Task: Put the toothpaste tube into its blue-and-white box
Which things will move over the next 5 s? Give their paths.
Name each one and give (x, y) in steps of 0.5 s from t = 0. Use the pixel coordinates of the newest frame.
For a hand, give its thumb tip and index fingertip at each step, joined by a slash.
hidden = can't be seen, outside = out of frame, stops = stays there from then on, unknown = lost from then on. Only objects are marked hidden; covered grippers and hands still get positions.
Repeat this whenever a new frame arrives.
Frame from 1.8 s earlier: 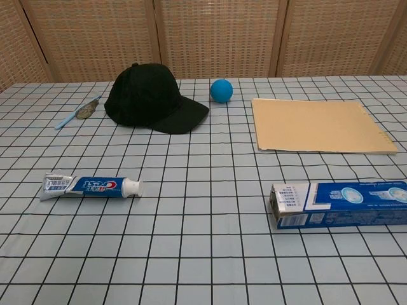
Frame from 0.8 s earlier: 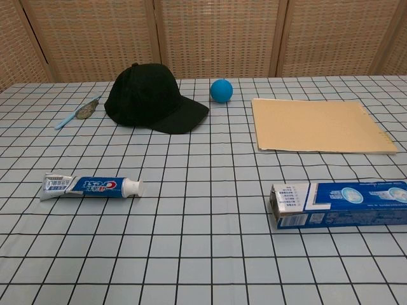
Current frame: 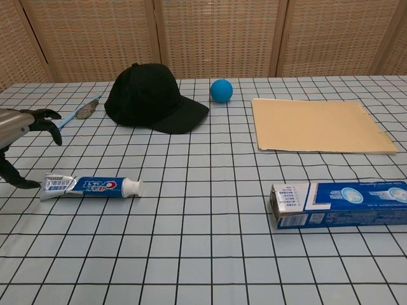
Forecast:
toothpaste tube with white cap: (92, 187) (92, 187) (92, 187) (90, 178) (76, 146) (57, 126) (46, 122) (45, 119) (49, 113) (62, 73) (83, 26)
blue-and-white toothpaste box: (345, 204) (345, 204) (345, 204) (345, 204) (345, 204) (345, 204) (345, 204) (345, 204) (334, 196) (315, 156) (296, 119)
left robot hand: (41, 186)/(60, 145) (58, 194)/(75, 158) (74, 198)/(86, 169) (82, 186)/(88, 167) (67, 153)/(70, 137) (46, 134)/(49, 118) (35, 128)/(37, 112) (34, 124)/(36, 108) (37, 118)/(38, 102) (54, 80)/(55, 61) (68, 32)/(67, 12)
right robot hand: outside outside outside outside outside (406, 207)/(387, 142) (395, 220)/(360, 158) (386, 227)/(361, 179) (368, 217)/(353, 176) (345, 183)/(336, 141) (325, 150)/(319, 110)

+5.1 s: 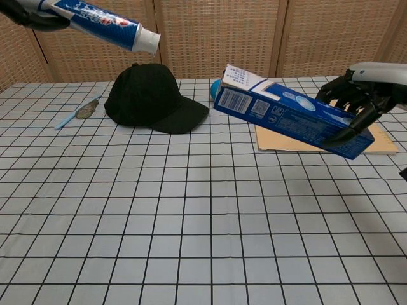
toothpaste tube with white cap: (87, 17) (107, 10) (133, 8) (159, 14) (184, 16) hidden hidden hidden hidden hidden hidden
blue-and-white toothpaste box: (292, 112) (291, 91) (290, 79) (290, 81) (282, 70) (280, 43) (301, 22) (302, 47) (319, 92) (315, 163) (314, 192)
left robot hand: (70, 22)/(69, 2) (89, 14)/(87, 1) (114, 10)/(111, 0) (137, 15)/(135, 0) (163, 16)/(162, 0) (200, 0)/(200, 0) outside outside (81, 43)/(95, 0) (23, 92)/(39, 45) outside
right robot hand: (321, 144)/(316, 105) (320, 125)/(316, 86) (320, 115)/(315, 76) (319, 118)/(315, 78) (313, 109)/(310, 69) (308, 88)/(311, 49) (324, 68)/(332, 34) (329, 83)/(335, 47) (346, 119)/(346, 82) (344, 183)/(332, 144) (380, 206)/(354, 143)

